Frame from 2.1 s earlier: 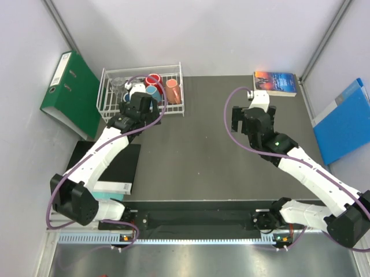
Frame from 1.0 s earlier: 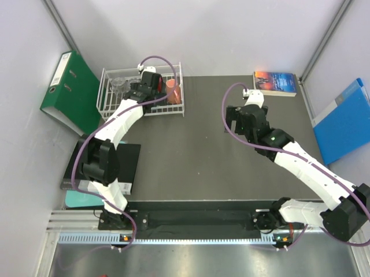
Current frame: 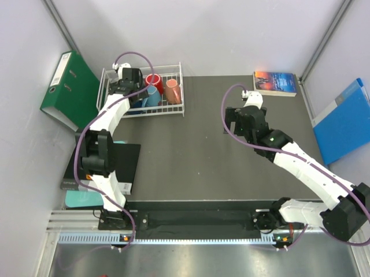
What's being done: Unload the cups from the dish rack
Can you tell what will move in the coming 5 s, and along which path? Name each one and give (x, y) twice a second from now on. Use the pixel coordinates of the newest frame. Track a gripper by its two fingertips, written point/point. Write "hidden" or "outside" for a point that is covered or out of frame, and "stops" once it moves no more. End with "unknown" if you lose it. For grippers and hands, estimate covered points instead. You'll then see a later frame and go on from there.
dark blue mug: (135, 104) (134, 103) (134, 102) (133, 101) (133, 101) (135, 101) (135, 103) (133, 105) (132, 104) (143, 102) (181, 110)
clear glass: (119, 86) hidden hidden hidden hidden hidden hidden hidden hidden hidden (114, 92)
robot's left gripper: (123, 101)/(141, 95) (121, 103)/(138, 96) (121, 101)/(137, 93) (121, 99)/(137, 92) (122, 101)/(138, 93) (127, 104)/(142, 95) (127, 105)/(141, 97) (124, 109)/(139, 101) (121, 104)/(136, 95) (122, 96)/(137, 85) (169, 108)/(182, 99)
robot's right gripper: (227, 122)/(249, 122) (226, 123)/(248, 122) (226, 124)/(248, 123) (226, 124)/(248, 123) (226, 125)/(247, 124) (226, 125)/(247, 124) (226, 125)/(247, 124) (224, 124)/(246, 123) (224, 123)/(246, 123) (224, 116)/(246, 117) (216, 110)/(236, 110)

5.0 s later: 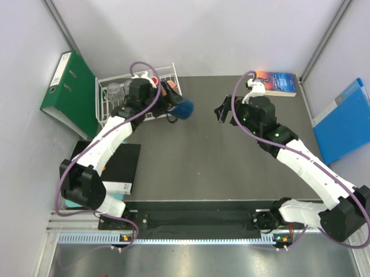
dark blue mug: (182, 110) (191, 107) (202, 112) (212, 115) (217, 116) (237, 115) (278, 109) (299, 118) (302, 121) stops
robot's left gripper: (169, 108)/(182, 99) (184, 109)/(188, 100) (201, 115)/(200, 106) (211, 119)/(210, 110) (214, 117)/(212, 109) (211, 119)/(214, 108) (186, 132)/(197, 118) (170, 135)/(185, 123) (170, 140)/(186, 130) stops
robot's right gripper: (216, 110)/(236, 110) (221, 105)/(232, 106) (214, 109)/(218, 109) (211, 111)/(214, 112) (211, 113)/(211, 114) (221, 115)/(222, 115) (276, 96)/(277, 97) (298, 112)/(299, 113) (296, 120)/(298, 121) (298, 116)/(299, 117) (295, 113)/(301, 118)

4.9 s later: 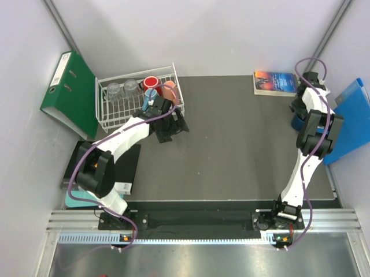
light blue mug: (151, 100) (151, 100) (151, 100) (151, 100) (151, 100) (151, 101) (150, 103) (144, 96) (172, 90) (188, 94) (195, 98)
robot's left gripper: (172, 140)/(189, 131) (169, 134)/(186, 127) (155, 95)/(175, 88) (135, 90)/(153, 82) (142, 99)/(160, 93) (143, 104)/(160, 98) (146, 104)/(160, 100) (135, 94)/(150, 88) (166, 94)/(175, 85) (190, 98)/(188, 88) (200, 102)/(199, 94)
robot's right gripper: (295, 113)/(300, 119) (290, 88)/(301, 99) (259, 85)/(276, 97) (231, 104)/(251, 108) (230, 115)/(251, 117) (228, 116)/(249, 118) (228, 119)/(248, 121) (223, 119)/(242, 120) (211, 113)/(228, 113) (197, 111)/(210, 109) (194, 111)/(207, 109)

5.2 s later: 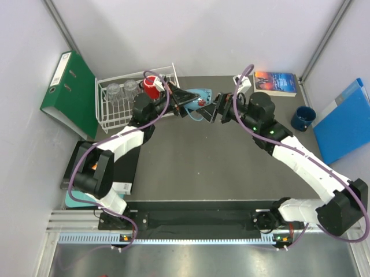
light blue mug: (198, 99) (202, 101) (205, 102) (215, 89) (238, 81) (253, 91) (252, 98) (251, 97) (251, 96) (251, 94) hidden
robot's left gripper: (200, 104)/(200, 95) (204, 106)/(204, 97) (205, 104)/(203, 95) (187, 105)/(188, 91) (171, 128)/(179, 113) (166, 135)/(177, 120) (168, 138)/(178, 124) (170, 136)/(180, 122) (170, 136)/(181, 122) (164, 126)/(177, 114) (155, 96)/(171, 89)
robot's right gripper: (197, 110)/(211, 107) (194, 105)/(208, 102) (198, 103)/(199, 103) (211, 103)/(212, 103) (232, 67)/(234, 68) (251, 86)/(252, 87) (244, 97)/(245, 98) (241, 95)/(246, 97) (235, 86)/(247, 91) (228, 56)/(246, 64) (211, 97)/(230, 98)

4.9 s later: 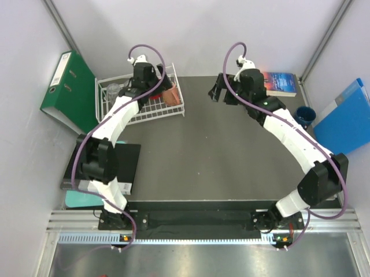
salmon pink mug: (171, 93) (172, 90) (171, 89) (169, 90) (169, 90) (168, 83) (166, 68) (185, 80) (196, 83) (203, 88) (219, 79)
robot's left gripper: (154, 91)/(171, 83) (159, 100)/(176, 93) (161, 98)/(176, 90) (169, 97)/(171, 96) (168, 103)/(170, 102) (166, 94)/(169, 93) (169, 79)/(171, 78) (188, 91)/(187, 89) (200, 97)/(200, 95) (207, 102)/(207, 100) (181, 103)/(183, 89)
robot's right gripper: (209, 93)/(228, 95) (218, 92)/(236, 93) (217, 101)/(236, 101) (217, 103)/(236, 103) (217, 104)/(236, 104) (215, 104)/(233, 105) (207, 98)/(223, 100) (202, 82)/(210, 87) (198, 82)/(205, 86) (200, 83)/(200, 84) (212, 89)/(214, 90)

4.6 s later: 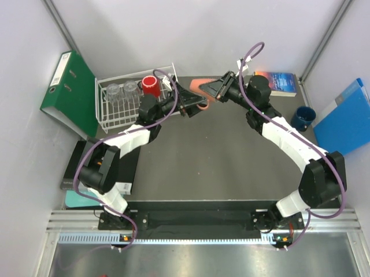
salmon pink mug: (204, 89) (224, 75) (233, 88) (235, 98) (233, 102) stops
robot's left gripper: (207, 105)/(206, 98) (174, 105)/(176, 90) (173, 115)/(179, 101) (171, 119)/(179, 105) (171, 121)/(179, 107) (171, 121)/(179, 107) (172, 123)/(180, 109) (174, 125)/(183, 111) (173, 126)/(183, 113) (173, 130)/(182, 117) (172, 131)/(182, 117)
robot's right gripper: (201, 86)/(201, 86) (219, 77)/(221, 78) (228, 93)/(230, 93) (226, 98)/(228, 98) (227, 102)/(229, 103) (224, 101)/(229, 101) (219, 98)/(231, 100) (219, 84)/(231, 87) (226, 131)/(226, 131) (227, 136)/(227, 136) (226, 123)/(226, 123)

